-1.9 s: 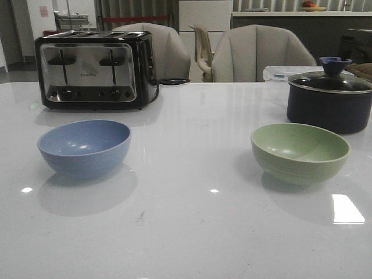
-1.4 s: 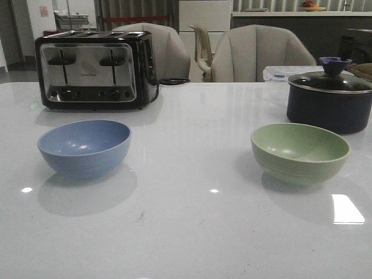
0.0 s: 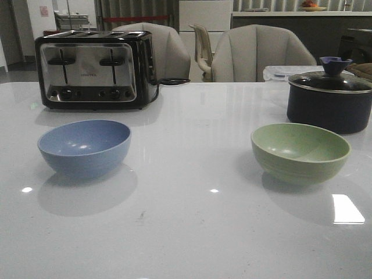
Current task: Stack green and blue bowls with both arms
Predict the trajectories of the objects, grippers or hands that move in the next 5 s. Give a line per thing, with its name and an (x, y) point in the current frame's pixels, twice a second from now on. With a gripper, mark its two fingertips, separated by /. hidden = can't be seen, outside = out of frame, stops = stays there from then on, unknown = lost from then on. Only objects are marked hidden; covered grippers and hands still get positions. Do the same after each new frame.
green bowl: (301, 153) (301, 153) (301, 153) (301, 153) (301, 153) (296, 132) (242, 135) (214, 157) (213, 170) stops
robot's right gripper: outside outside outside (355, 129)/outside (315, 156)/(345, 158) (321, 152)/(334, 153) (263, 123)/(274, 123) (233, 167)/(251, 166) (250, 81)/(276, 79) (366, 106)/outside outside

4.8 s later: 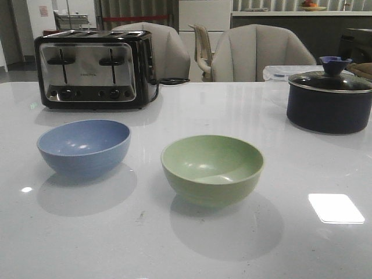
blue bowl: (84, 148) (84, 148) (84, 148) (80, 143) (69, 129) (160, 68) (189, 115) (212, 152) stops
robot's left gripper: outside outside/(34, 100) (25, 139)/(58, 143) (41, 154)/(59, 156) (37, 127)/(45, 127) (125, 74)/(133, 73) (182, 117)/(190, 117) (175, 136)/(202, 137) (156, 52)/(189, 45) (44, 47)/(71, 43) outside

